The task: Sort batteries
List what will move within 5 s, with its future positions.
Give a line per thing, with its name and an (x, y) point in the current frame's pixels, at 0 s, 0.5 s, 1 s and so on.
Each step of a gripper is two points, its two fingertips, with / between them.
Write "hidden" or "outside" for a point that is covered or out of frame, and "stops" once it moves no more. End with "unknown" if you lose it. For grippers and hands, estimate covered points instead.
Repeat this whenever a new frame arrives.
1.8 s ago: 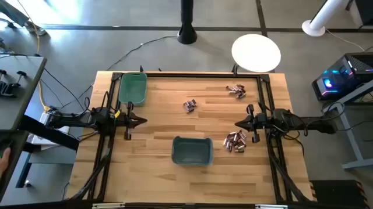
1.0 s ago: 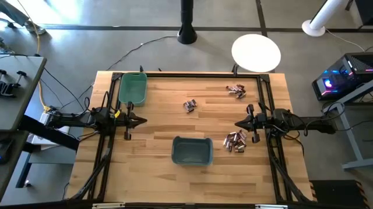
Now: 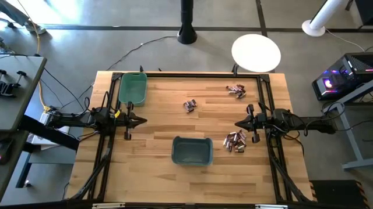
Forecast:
black and copper battery: (225, 142) (225, 142) (225, 142) (225, 142) (225, 142) (225, 142) (225, 142) (225, 142) (223, 141) (219, 140) (216, 139)
robot's left gripper: (146, 121)/(146, 121) (146, 121)/(146, 121) (141, 115)/(141, 115) (142, 112)/(142, 113) stops
robot's right gripper: (235, 125)/(235, 125) (236, 124)/(236, 124) (244, 105)/(244, 105) (226, 110)/(227, 110) (235, 119)/(237, 117) (232, 134)/(238, 132) (233, 138)/(240, 137) (232, 137)/(239, 136) (232, 139)/(237, 137) (233, 137)/(233, 137) (202, 137)/(203, 136)

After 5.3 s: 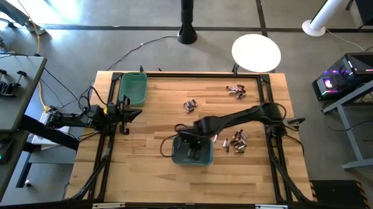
robot's right gripper: (194, 146)/(194, 145) (197, 146)/(197, 145) (198, 147)/(198, 145) (197, 150)/(196, 146) (200, 138)/(200, 132) (223, 126)/(225, 120) (226, 123)/(227, 118) (228, 125)/(228, 123) (214, 113)/(214, 113) (192, 146)/(192, 146) (195, 151)/(195, 150)

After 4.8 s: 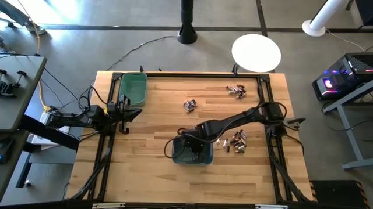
robot's right gripper: (194, 151)/(194, 151) (196, 151)/(196, 149) (195, 149)/(195, 145) (204, 135)/(204, 129) (226, 136)/(229, 132) (217, 135)/(223, 132) (218, 139)/(223, 137) (223, 137)/(223, 136) (221, 124)/(222, 123) (194, 148)/(194, 148) (195, 153)/(195, 152)

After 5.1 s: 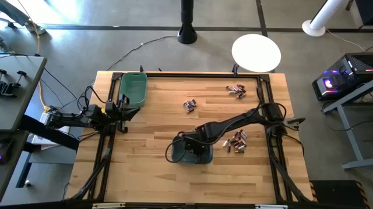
robot's right gripper: (196, 152)/(196, 151) (196, 150)/(196, 149) (195, 150)/(195, 145) (202, 138)/(202, 131) (223, 143)/(228, 139) (223, 143)/(228, 142) (224, 143)/(229, 142) (223, 143)/(227, 142) (228, 128)/(229, 128) (194, 138)/(194, 137) (192, 151)/(192, 150)

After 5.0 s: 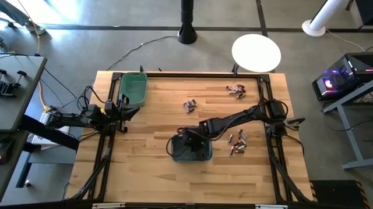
black and copper battery: (243, 134) (243, 134) (243, 134) (243, 134) (243, 134) (243, 134) hidden hidden hidden (235, 131) (231, 129)
black and copper battery: (232, 151) (232, 151) (232, 151) (232, 151) (232, 151) (232, 151) (232, 151) (232, 151) (230, 151) (227, 150) (224, 150)
robot's right gripper: (192, 151)/(192, 150) (195, 152)/(195, 151) (196, 152)/(196, 151) (196, 152)/(195, 148) (193, 143)/(192, 138) (218, 128)/(220, 123) (238, 134)/(243, 132) (237, 135)/(243, 133) (239, 130)/(240, 130) (197, 127)/(198, 127) (180, 145)/(180, 144)

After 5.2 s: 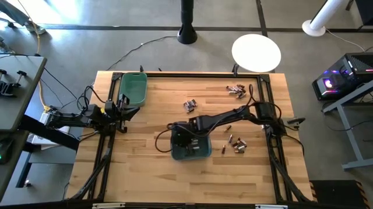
robot's right gripper: (180, 145)/(179, 144) (180, 142)/(180, 140) (180, 141)/(180, 137) (208, 132)/(209, 128) (251, 125)/(253, 123) (263, 125)/(263, 125) (265, 124)/(265, 124) (263, 124)/(263, 124) (264, 123)/(264, 123) (263, 123)/(263, 123) (255, 118)/(255, 118)

